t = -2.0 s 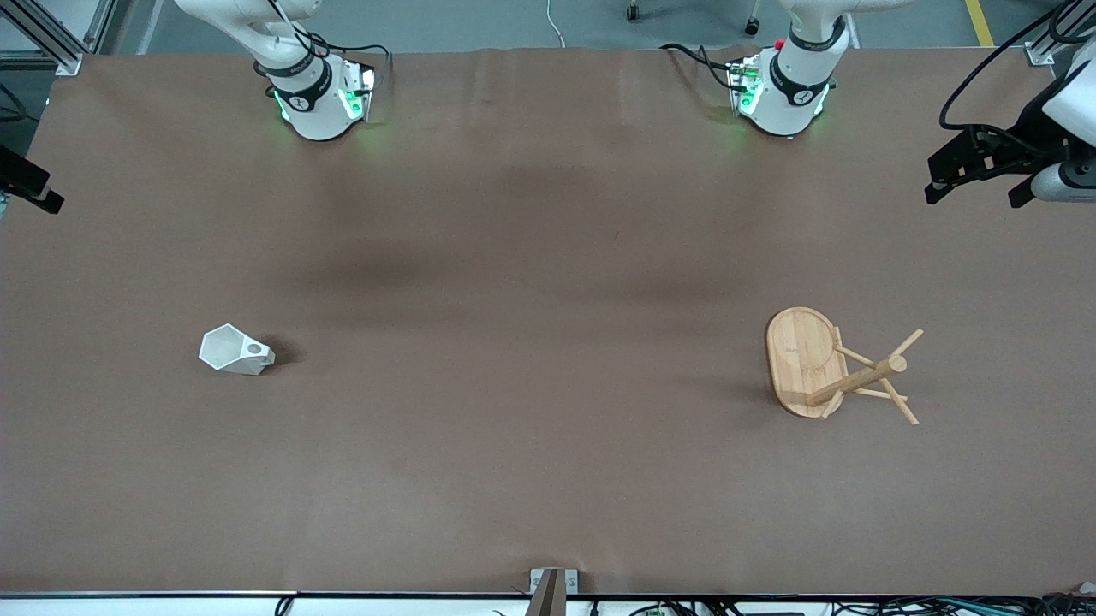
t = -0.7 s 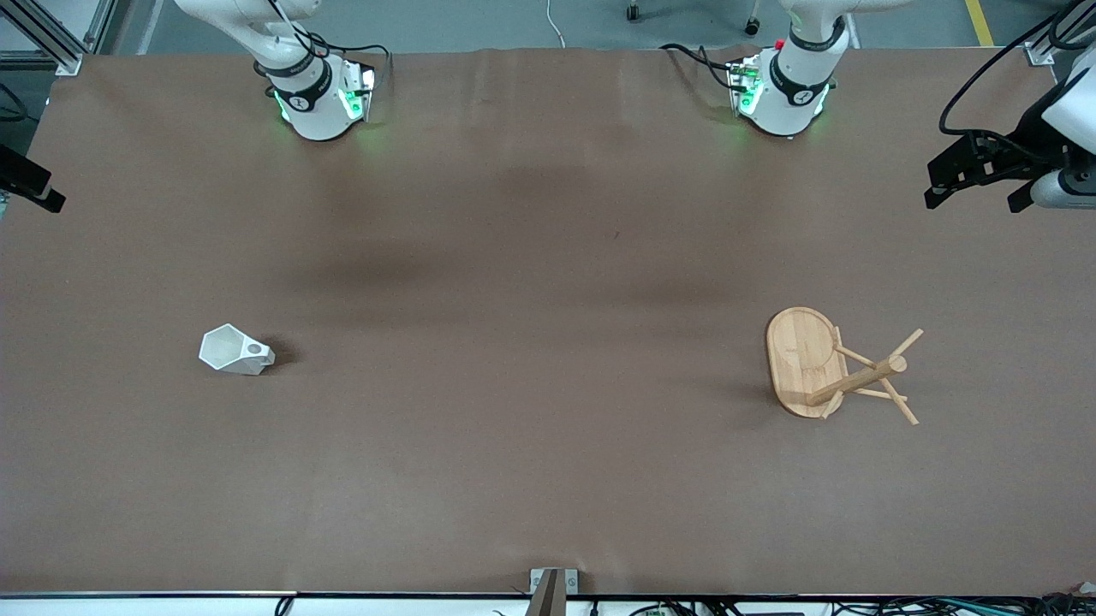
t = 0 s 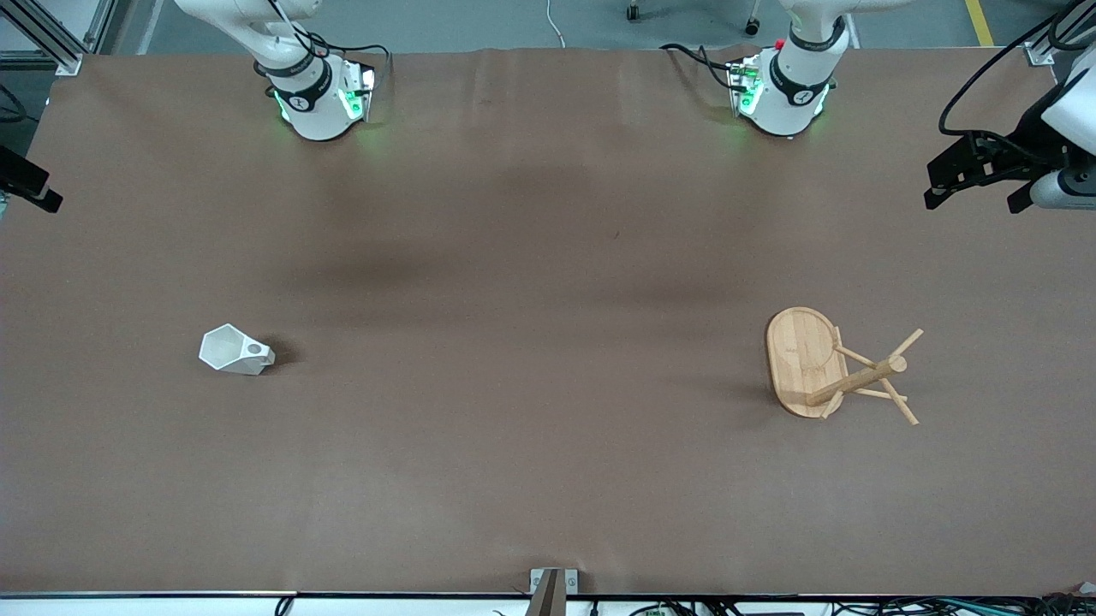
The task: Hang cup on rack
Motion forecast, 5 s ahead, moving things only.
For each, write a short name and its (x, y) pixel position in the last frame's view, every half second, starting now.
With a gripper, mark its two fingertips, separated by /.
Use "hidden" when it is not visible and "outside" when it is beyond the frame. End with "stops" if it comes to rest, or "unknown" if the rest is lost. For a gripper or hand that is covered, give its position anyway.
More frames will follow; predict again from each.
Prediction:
white faceted cup: (235, 351) (235, 351) (235, 351) (235, 351) (235, 351) (235, 351) (232, 349) (234, 342) (380, 307) (475, 256) (519, 233)
robot's left gripper: (931, 204)/(1008, 207) (930, 204)/(1007, 207) (926, 205)/(1003, 209) (925, 207)/(1002, 210) (924, 208)/(1000, 211) (923, 208)/(999, 211) (919, 210)/(994, 214) (901, 211)/(975, 217) (762, 174)/(832, 198) (651, 167)/(709, 209) (576, 154)/(624, 207)
robot's right gripper: outside/(56, 205) (21, 224)/(91, 233) (117, 307)/(173, 311) (157, 345)/(206, 346) (187, 355)/(224, 353) (207, 352)/(223, 351) (212, 352)/(214, 352) (213, 343)/(214, 343) (376, 316)/(378, 315) (472, 254)/(473, 253) (515, 231)/(516, 230)

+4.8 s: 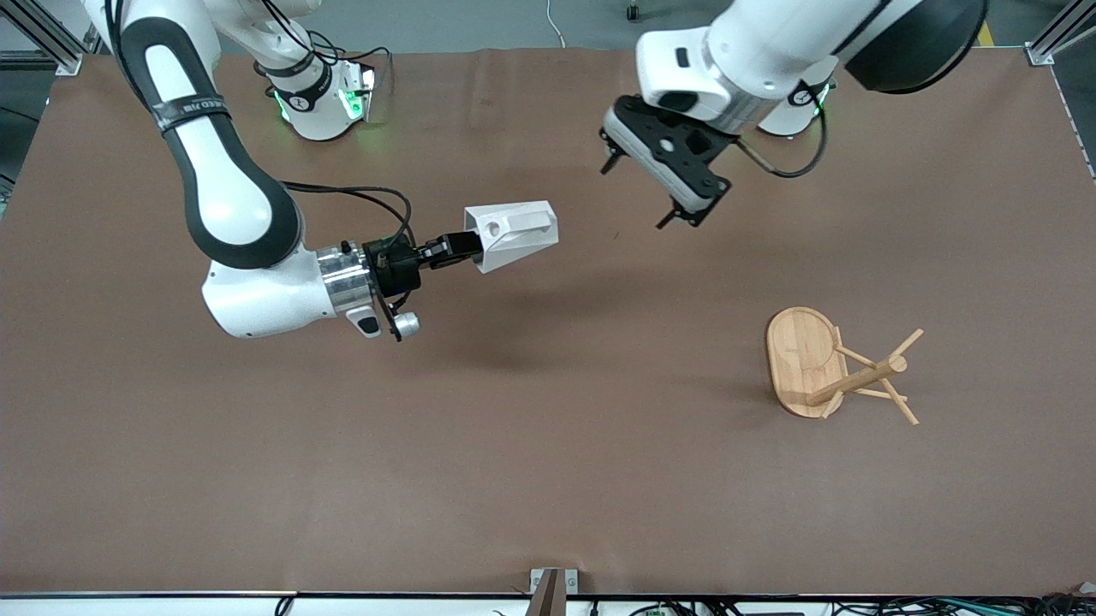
white faceted cup: (510, 234) (530, 231) (536, 226) (538, 224) (538, 225) (537, 228) (536, 234) (549, 252) (591, 269) (674, 301) (724, 319)
robot's left gripper: (608, 173)/(659, 222) (560, 150)/(606, 205) (539, 177)/(581, 232) (533, 192)/(570, 246) (532, 195)/(567, 248) (535, 199)/(564, 245) (539, 204)/(567, 246) (546, 213)/(576, 253) (580, 230)/(621, 253) (660, 265)/(709, 275) (702, 288)/(752, 292)
robot's right gripper: (505, 235)/(505, 235) (525, 232)/(525, 232) (529, 228)/(530, 228) (534, 223)/(535, 223) (534, 225)/(535, 225) (534, 227)/(534, 226) (530, 228)/(534, 225) (428, 280)/(451, 270) (230, 323)/(277, 319) (63, 283)/(132, 290) (2, 205)/(75, 217)

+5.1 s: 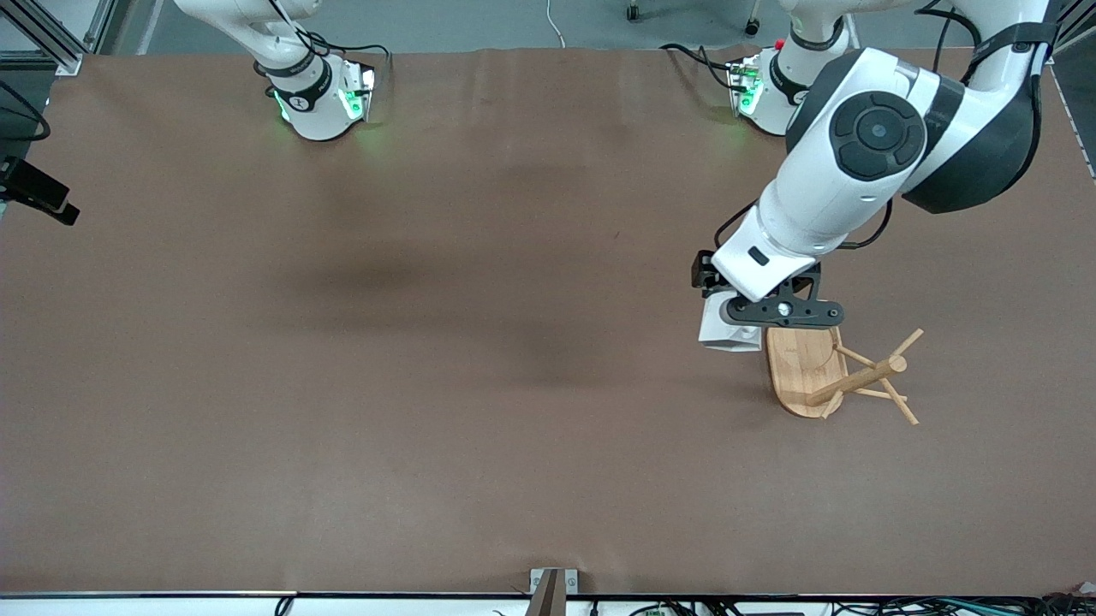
white faceted cup: (731, 322) (750, 332) (764, 334) (779, 338) (803, 350) (821, 357) (830, 363) (836, 371) stops
robot's left gripper: (707, 291)/(757, 294) (727, 305)/(774, 307) (736, 297)/(781, 301) (761, 308)/(805, 318) (795, 320)/(838, 334) (805, 326)/(849, 339) (813, 331)/(858, 343) (815, 332)/(871, 347) (864, 295)/(934, 308) (914, 217)/(989, 227) (914, 192)/(990, 203)

